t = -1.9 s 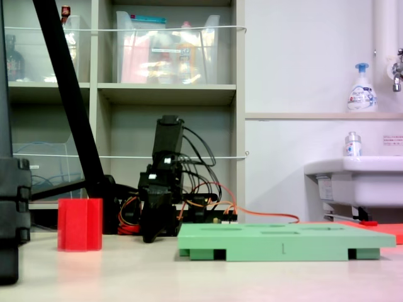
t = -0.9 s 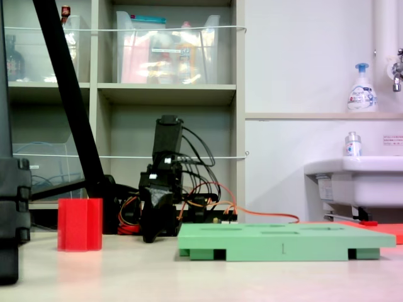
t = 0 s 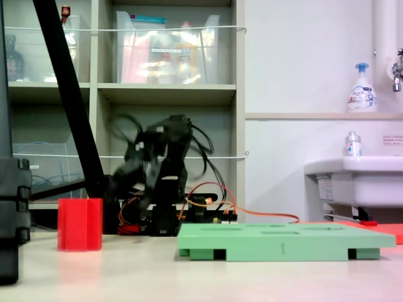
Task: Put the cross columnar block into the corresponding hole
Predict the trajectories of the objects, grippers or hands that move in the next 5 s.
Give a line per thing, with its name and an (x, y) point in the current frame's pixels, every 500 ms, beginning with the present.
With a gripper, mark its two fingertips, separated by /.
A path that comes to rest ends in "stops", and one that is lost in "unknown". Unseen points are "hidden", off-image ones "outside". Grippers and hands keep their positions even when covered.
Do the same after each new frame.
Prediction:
red cross-shaped block: (80, 225) (80, 225) (80, 225) (80, 225) (80, 224) (82, 223) (84, 222) (106, 196) (175, 164) (250, 170) (292, 184)
black robot gripper: (108, 197)/(143, 208) (123, 150)/(156, 152) (72, 153)/(130, 180) (46, 180)/(115, 209) (34, 199)/(113, 222) (44, 203)/(113, 220) (54, 206)/(112, 218) (83, 184)/(135, 191) (153, 155)/(202, 158) (226, 164)/(273, 159) (266, 182)/(313, 169)

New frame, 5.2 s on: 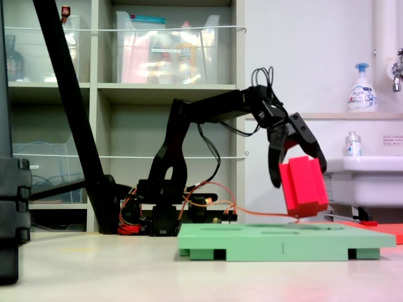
red cross-shaped block: (303, 187) (307, 194) (313, 199) (317, 203) (319, 207) (319, 206) (319, 207) (319, 208) (319, 209) (319, 214) (320, 218)
black robot gripper: (277, 186)/(324, 171) (280, 193)/(327, 179) (286, 198)/(332, 185) (290, 203)/(336, 190) (292, 208)/(338, 195) (292, 206)/(339, 193) (291, 205)/(339, 192) (291, 204)/(339, 192) (291, 203)/(339, 192) (287, 209)/(341, 198) (283, 214)/(342, 205)

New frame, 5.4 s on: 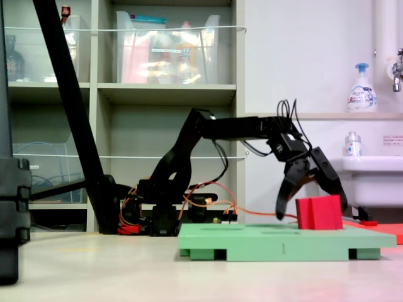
black robot gripper: (280, 218)/(344, 210) (247, 152)/(318, 152) (188, 91)/(232, 97) (148, 136)/(157, 139) (156, 224)/(161, 224) (154, 231)/(158, 231) (152, 238)/(156, 238) (157, 241)/(161, 241) (161, 241)/(164, 241) stops

